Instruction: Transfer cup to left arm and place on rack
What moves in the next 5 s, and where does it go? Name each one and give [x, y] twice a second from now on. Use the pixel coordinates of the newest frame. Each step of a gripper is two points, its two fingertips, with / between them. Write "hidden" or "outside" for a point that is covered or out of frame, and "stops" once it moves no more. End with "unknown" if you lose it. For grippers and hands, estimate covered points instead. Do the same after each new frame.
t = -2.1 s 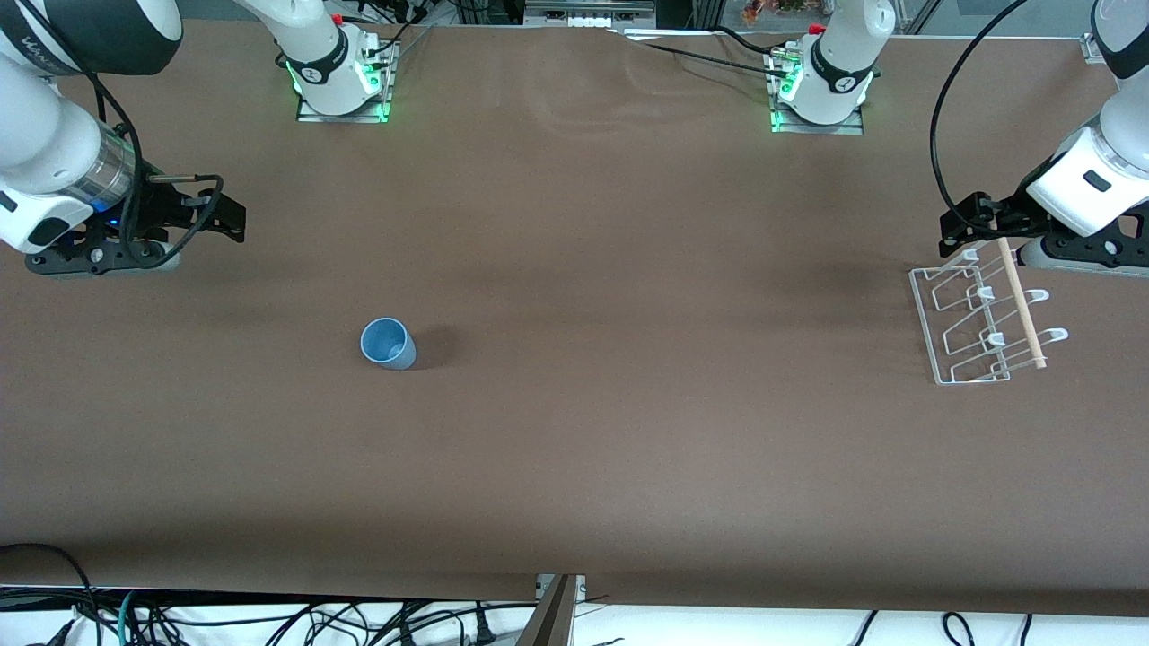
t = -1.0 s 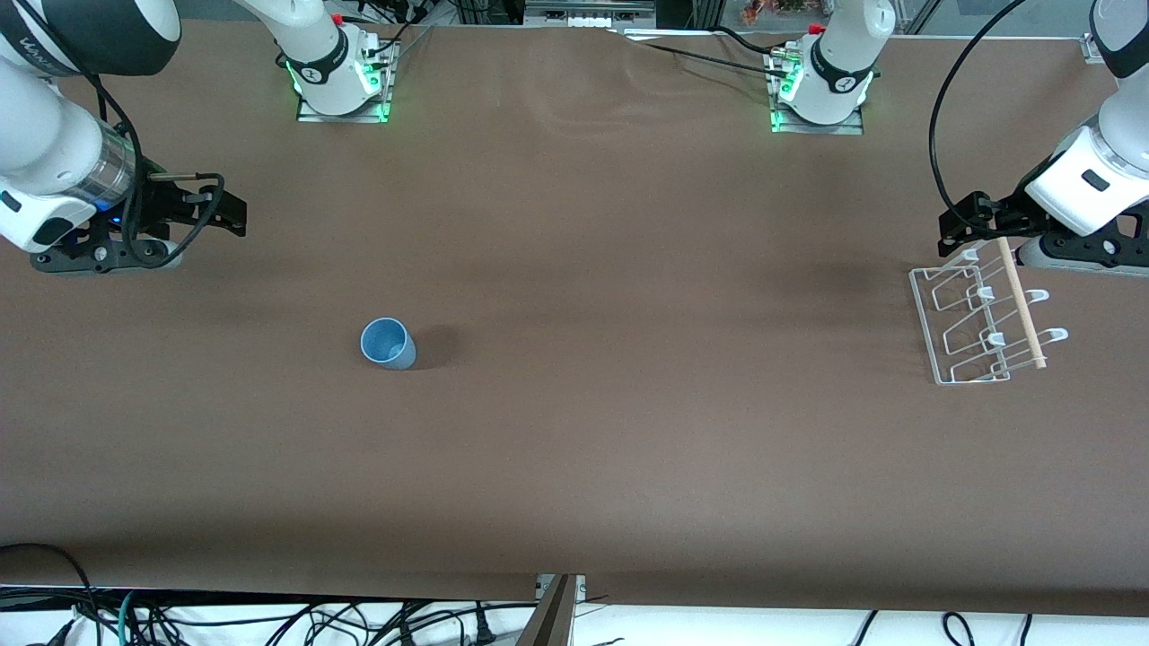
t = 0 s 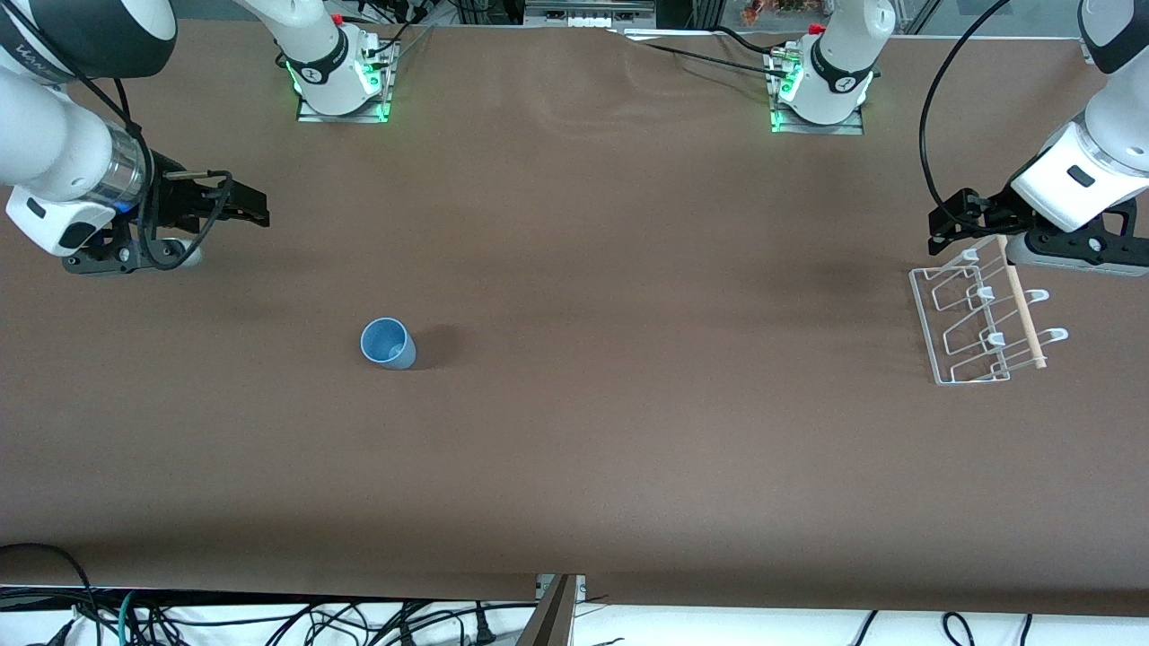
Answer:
blue plastic cup: [388, 343] [388, 343] [388, 343] [388, 343] [392, 343] [406, 343] [476, 330] [586, 295] [678, 248] [726, 219] [729, 221]
robot's left gripper: [932, 248]/[1003, 257] [933, 248]/[1003, 257] [933, 248]/[1004, 257] [933, 248]/[1004, 257] [933, 248]/[1004, 257] [933, 248]/[1004, 257] [932, 248]/[1003, 257] [912, 249]/[979, 263] [828, 257]/[875, 294] [776, 231]/[803, 289] [770, 207]/[778, 271]
robot's right gripper: [200, 227]/[264, 221] [247, 284]/[305, 279] [326, 343]/[378, 337] [335, 352]/[384, 343] [346, 350]/[388, 342] [376, 344]/[381, 344] [435, 342]/[437, 342] [572, 288]/[574, 289] [664, 231]/[666, 232] [705, 210]/[707, 211] [704, 212]/[707, 213]

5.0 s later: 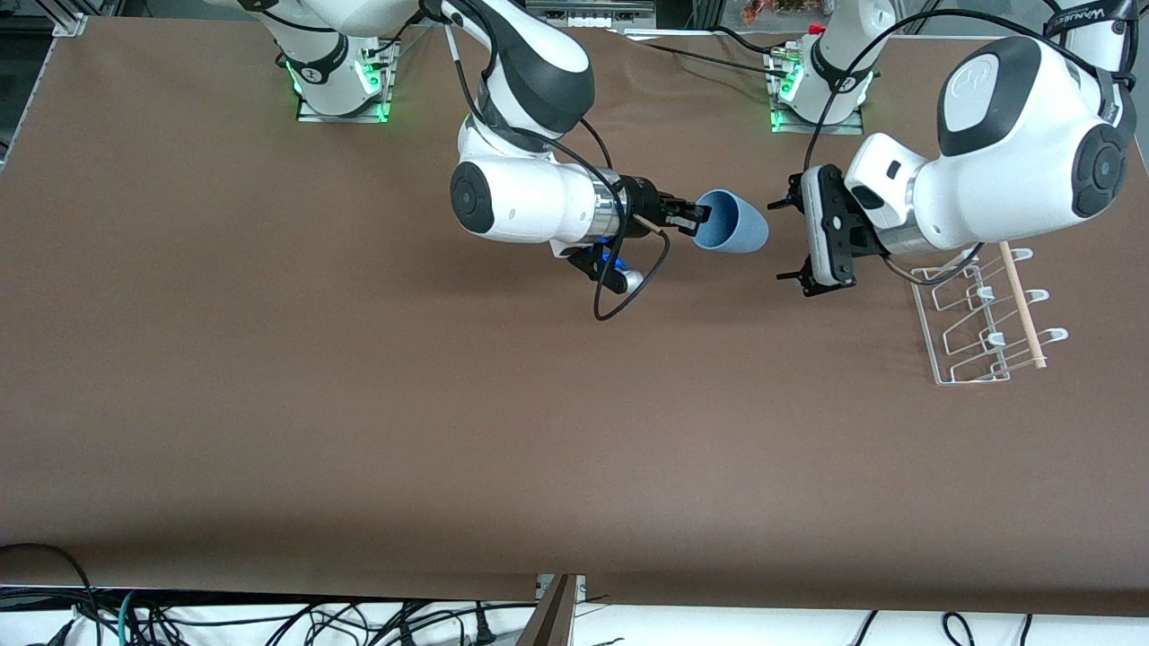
blue plastic cup: [729, 221] [729, 222] [724, 229] [794, 230] [869, 230] [960, 235] [1035, 251] [1023, 259] [1012, 264] [992, 279] [957, 314]
robot's left gripper: [772, 209]/[781, 273] [749, 194]/[752, 255] [733, 212]/[735, 260] [754, 217]/[757, 265] [857, 208]/[869, 254] [996, 192]/[1022, 236] [1021, 238]/[1052, 276] [1012, 244]/[1037, 280] [1006, 252]/[1027, 288] [994, 249]/[1020, 289] [986, 248]/[1039, 279]
robot's right gripper: [704, 212]/[707, 213] [704, 213]/[706, 214] [699, 219]/[701, 220] [664, 234]/[683, 246] [471, 282]/[504, 314] [266, 310]/[288, 338] [221, 307]/[259, 332] [179, 274]/[229, 297] [140, 223]/[198, 232] [106, 233]/[168, 235] [114, 237]/[178, 236]

